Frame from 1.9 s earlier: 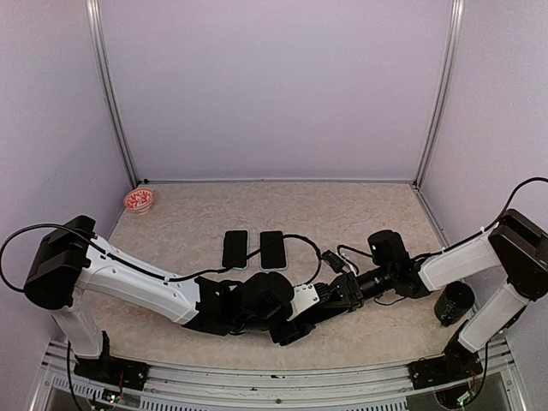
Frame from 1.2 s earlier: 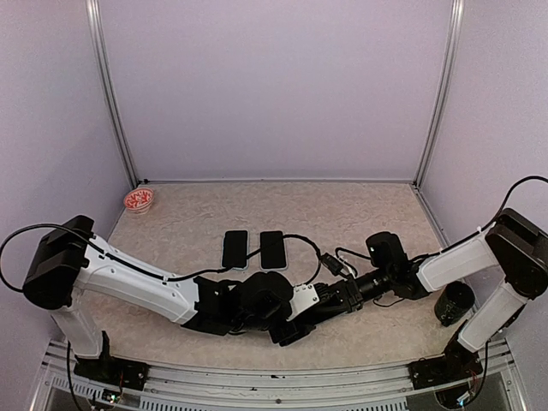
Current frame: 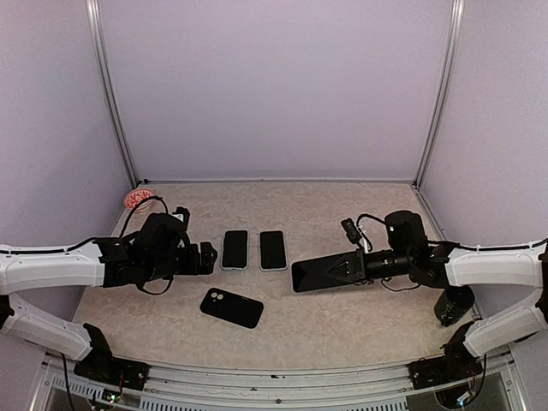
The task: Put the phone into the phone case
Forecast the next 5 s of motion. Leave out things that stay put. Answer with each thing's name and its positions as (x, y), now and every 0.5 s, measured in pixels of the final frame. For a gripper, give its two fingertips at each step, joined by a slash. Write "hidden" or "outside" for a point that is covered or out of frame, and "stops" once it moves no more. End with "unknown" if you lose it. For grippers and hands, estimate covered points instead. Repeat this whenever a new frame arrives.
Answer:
black smartphone: (326, 271) (337, 267) (336, 268) (331, 274) (324, 284) (311, 296) (299, 297) (296, 297) (292, 298) (290, 299) (287, 301)
black phone case: (232, 307) (232, 307) (236, 308) (254, 312) (275, 313) stops
robot's left gripper: (183, 255)/(216, 255) (187, 276)/(217, 268) (197, 296)/(227, 289) (221, 303)/(251, 298) (243, 309)/(274, 305) (240, 301)/(269, 296) (224, 303)/(252, 297) (227, 299)/(253, 292) (232, 301)/(255, 294) (237, 298)/(258, 292) (239, 300)/(260, 294)
robot's right gripper: (324, 273)/(325, 273) (335, 266)/(336, 266) (332, 268)/(333, 268) (327, 274)/(328, 275) (320, 285)/(321, 286) (308, 296)/(309, 297) (297, 297)/(298, 298) (292, 300)/(293, 301) (290, 297)/(291, 298) (289, 298)/(290, 299) (287, 301)/(288, 302)

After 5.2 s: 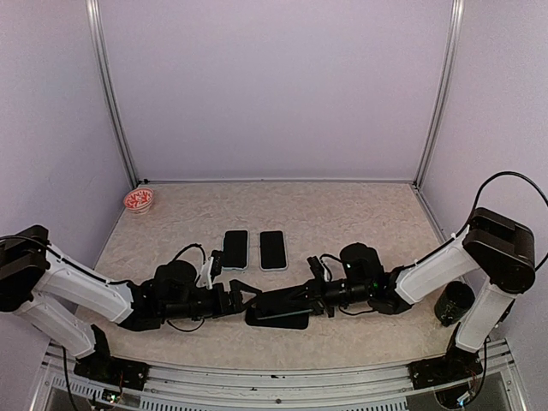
black smartphone: (285, 303) (283, 307) (281, 309) (281, 309) (281, 308) (280, 307) (277, 306) (277, 307) (279, 315) (277, 306) (277, 300)
black phone case: (277, 313) (277, 313) (277, 313) (278, 313) (279, 314) (280, 312) (277, 308) (277, 309) (279, 318) (277, 309) (277, 302)
robot's left gripper: (240, 300)/(261, 294) (242, 300)/(263, 294) (244, 306)/(265, 301) (246, 309)/(268, 304) (248, 310)/(269, 305) (249, 310)/(270, 305) (248, 308)/(269, 302) (247, 307)/(269, 301) (241, 300)/(264, 294) (241, 304)/(264, 299) (257, 299)/(271, 294)
robot's right gripper: (285, 302)/(286, 303) (282, 306)/(283, 307) (281, 309)/(282, 309) (284, 306)/(285, 307) (284, 307)/(285, 308) (281, 307)/(281, 308) (277, 306)/(278, 307) (277, 307)/(278, 308) (280, 314)/(280, 315) (279, 304)/(279, 305) (279, 299)/(279, 300)

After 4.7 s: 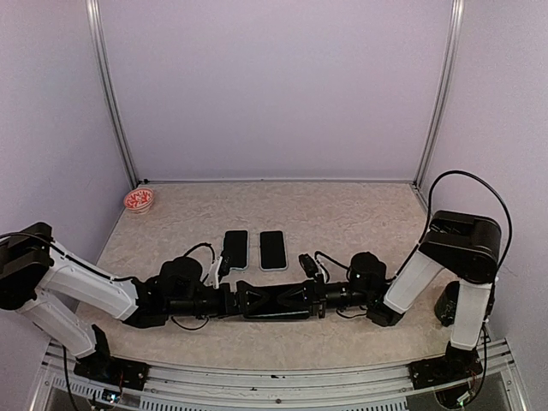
robot's left gripper: (248, 302)/(268, 297) (261, 297)/(272, 293) (263, 298)/(269, 296) (265, 298)/(268, 297) (267, 299)/(268, 299) (267, 296)/(268, 296) (268, 299)/(268, 299) stops
robot's right gripper: (279, 300)/(279, 300) (279, 297)/(279, 297) (280, 296)/(280, 296) (281, 296)/(281, 297) (280, 297)/(281, 297) (281, 292)/(283, 292) (293, 288)/(298, 288) (312, 279)/(317, 277) (318, 297)/(316, 294) (313, 303)/(310, 302) (311, 302)/(310, 302)

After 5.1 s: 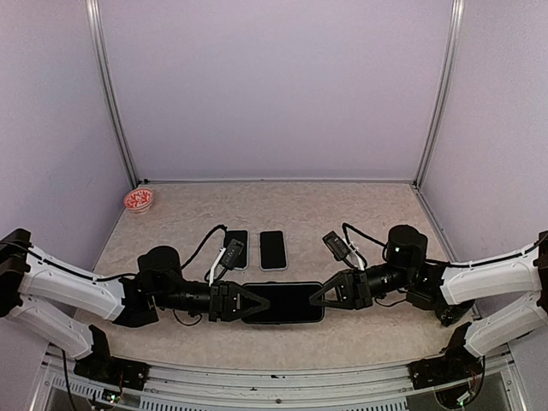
black smartphone: (283, 302) (281, 301) (280, 301) (280, 301) (280, 301) (281, 299) (279, 296) (276, 292) stops
black phone case: (283, 302) (281, 301) (280, 301) (280, 301) (280, 301) (281, 299) (279, 296) (276, 292) stops
robot's left gripper: (268, 301)/(268, 303) (267, 297)/(269, 299) (266, 297)/(269, 298) (266, 298)/(269, 300) (267, 299)/(269, 300) (268, 297)/(269, 299) (266, 294)/(267, 295) (262, 291)/(263, 292) stops

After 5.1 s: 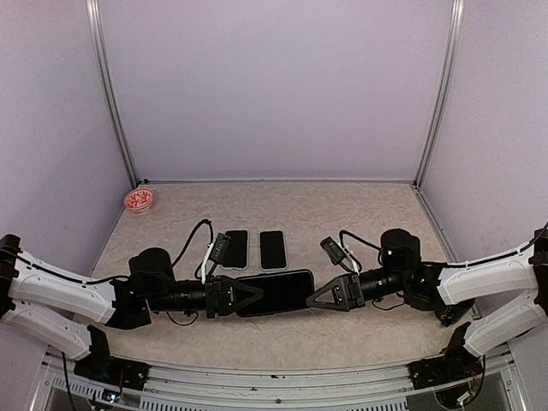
black smartphone: (274, 293) (277, 302) (282, 310) (287, 316) (289, 306) (299, 271) (304, 262) (306, 262) (307, 260) (319, 252) (323, 244)
black phone case: (274, 293) (277, 302) (282, 310) (287, 316) (289, 306) (299, 271) (304, 262) (306, 262) (307, 260) (319, 252) (323, 244)
robot's left gripper: (261, 292)/(262, 293) (263, 300)/(264, 301) (268, 307)/(269, 308) (275, 313)/(275, 314) (270, 288)/(275, 300) (252, 272)/(260, 278) (282, 274)/(288, 278) (289, 271)/(290, 272) (290, 269)/(290, 270) (281, 271)/(281, 275) (265, 259)/(271, 265)
robot's right gripper: (307, 302)/(307, 301) (311, 299)/(313, 293) (308, 306)/(308, 302) (306, 313)/(306, 313) (307, 306)/(307, 305) (320, 273)/(320, 272) (324, 267)/(324, 266) (326, 267)/(326, 267) (329, 265)/(329, 264) (340, 260)/(339, 260) (340, 249)/(340, 249)

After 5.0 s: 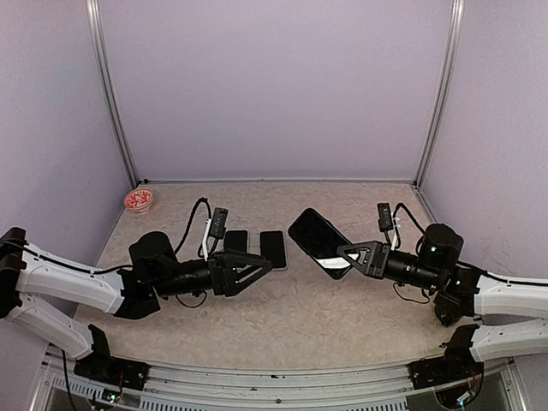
black smartphone: (324, 243) (330, 248) (317, 242) (308, 239) (309, 243) (310, 244) (311, 246) stops
black phone case: (324, 243) (330, 248) (317, 242) (308, 239) (309, 243) (310, 244) (311, 246) stops
robot's left gripper: (264, 259)/(270, 265) (239, 254)/(251, 256) (212, 255)/(226, 254) (199, 256)/(212, 254) (201, 259)/(215, 256) (202, 259)/(216, 257) (202, 258)/(217, 256) (202, 258)/(217, 256) (200, 258)/(216, 255) (169, 238)/(197, 232) (110, 219)/(140, 205)
robot's right gripper: (340, 248)/(340, 248) (339, 251)/(341, 251) (321, 243)/(323, 244) (312, 240)/(315, 242) (312, 245)/(319, 249) (313, 249)/(321, 253) (314, 252)/(324, 257) (315, 255)/(327, 261) (318, 253)/(334, 259) (332, 235)/(363, 235) (388, 218)/(419, 218)

